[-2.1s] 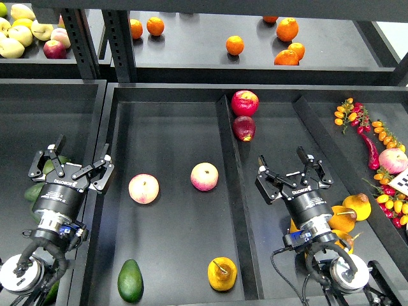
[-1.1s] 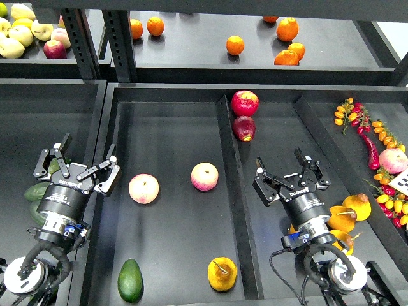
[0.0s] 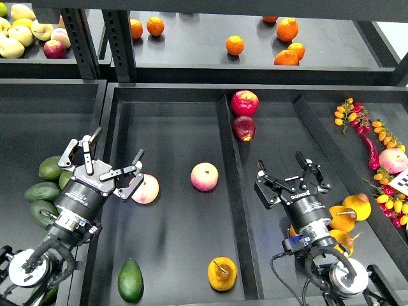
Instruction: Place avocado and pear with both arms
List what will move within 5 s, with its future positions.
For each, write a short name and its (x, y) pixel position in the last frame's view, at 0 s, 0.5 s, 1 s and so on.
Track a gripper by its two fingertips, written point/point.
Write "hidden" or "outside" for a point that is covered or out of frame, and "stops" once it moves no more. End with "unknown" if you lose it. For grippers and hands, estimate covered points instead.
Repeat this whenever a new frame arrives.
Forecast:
robot's left gripper: (114, 129)/(150, 154) (173, 135)/(181, 178) (194, 200)/(167, 229) (189, 248)/(150, 253) (153, 257)/(114, 252) (145, 272)/(106, 270) (145, 273)/(107, 271) (139, 271)/(101, 270) (134, 275)/(97, 275) (135, 273)/(99, 274) (138, 277)/(104, 279)
robot's right gripper: (296, 158)/(262, 165) (301, 156)/(267, 161) (322, 148)/(287, 151) (323, 143)/(288, 145) (323, 142)/(288, 144) (323, 141)/(288, 144) (323, 140)/(288, 143) (326, 138)/(291, 140) stops

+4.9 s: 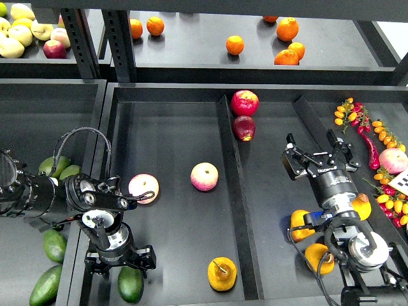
dark green avocado: (130, 281) (130, 281) (132, 282) (135, 283) (139, 272) (150, 215) (100, 178) (42, 197) (37, 224) (34, 236) (30, 250)
robot's left gripper: (136, 277)/(102, 278) (137, 280)/(107, 283) (135, 282)/(114, 285) (132, 281)/(122, 282) (147, 255)/(139, 258) (152, 211)/(143, 214) (85, 168)/(76, 172) (40, 196)/(30, 202) (36, 223)/(25, 230) (32, 235)/(22, 242) (30, 251)/(16, 260)
robot's right gripper: (327, 137)/(291, 140) (327, 138)/(291, 140) (327, 137)/(291, 139) (327, 137)/(291, 140) (327, 137)/(291, 139) (325, 136)/(290, 139) (317, 136)/(281, 140) (309, 138)/(274, 143) (307, 139)/(272, 144) (306, 140)/(271, 146) (304, 140)/(269, 146)

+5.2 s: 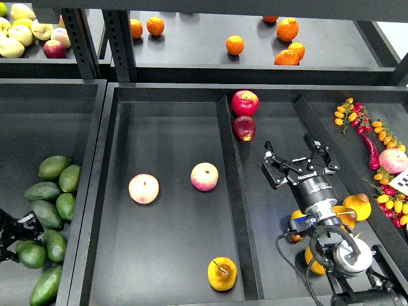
robot's left gripper: (30, 253)/(14, 264) (39, 252)/(16, 268) (41, 251)/(9, 273) (27, 222)/outside (30, 183)/(1, 210) (55, 118)/(48, 157) (74, 119)/(89, 156) (51, 128)/(85, 143) (61, 132)/(97, 144) (73, 152)/(108, 165) (79, 148)/(114, 164)
robot's right gripper: (304, 141)/(269, 147) (304, 142)/(269, 148) (304, 142)/(269, 148) (299, 146)/(264, 153) (294, 147)/(260, 155) (289, 150)/(255, 158) (280, 151)/(247, 161) (268, 148)/(235, 163) (283, 170)/(249, 187) (273, 220)/(253, 254) (273, 228)/(273, 267)

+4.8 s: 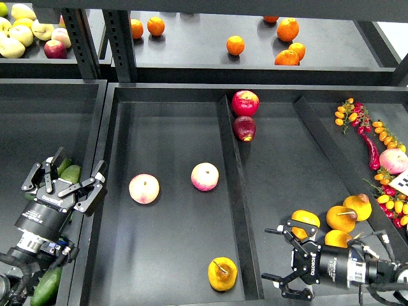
yellow pear: (222, 274) (222, 274) (222, 274) (222, 274) (222, 274) (222, 274) (222, 274) (222, 274) (222, 274) (223, 266) (241, 234)
robot's left gripper: (74, 151)/(110, 165) (86, 147)/(122, 165) (101, 145)/(136, 164) (109, 147)/(143, 167) (109, 147)/(144, 168) (112, 147)/(147, 168) (115, 145)/(149, 167) (116, 143)/(150, 164) stops
robot's right gripper: (270, 227)/(262, 267) (270, 229)/(273, 267) (251, 231)/(253, 268) (241, 244)/(245, 281) (234, 247)/(237, 284) (231, 247)/(234, 282) (227, 249)/(229, 280) (226, 256)/(228, 280) (226, 260)/(226, 273) (225, 258)/(224, 264) (230, 213)/(229, 218)

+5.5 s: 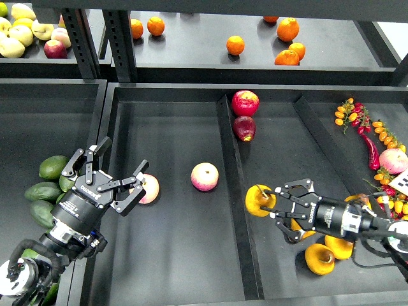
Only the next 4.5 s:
yellow pear: (260, 200) (294, 242) (293, 254) (294, 256) stops
robot's left gripper: (119, 142)/(153, 166) (119, 143)/(153, 166) (118, 144)/(152, 167) (120, 144)/(154, 168) (121, 145)/(155, 169) (129, 149)/(162, 174) (128, 151)/(161, 176) (126, 150)/(160, 175) (126, 132)/(160, 159) (113, 132)/(149, 155)
robot's right gripper: (293, 200)/(292, 205) (308, 240)/(307, 246) (301, 245)/(299, 252) (305, 245)/(302, 259) (307, 237)/(302, 260) (318, 200)/(308, 225) (308, 156)/(287, 184) (281, 132)/(251, 149) (286, 124)/(254, 137) (283, 157)/(251, 171)

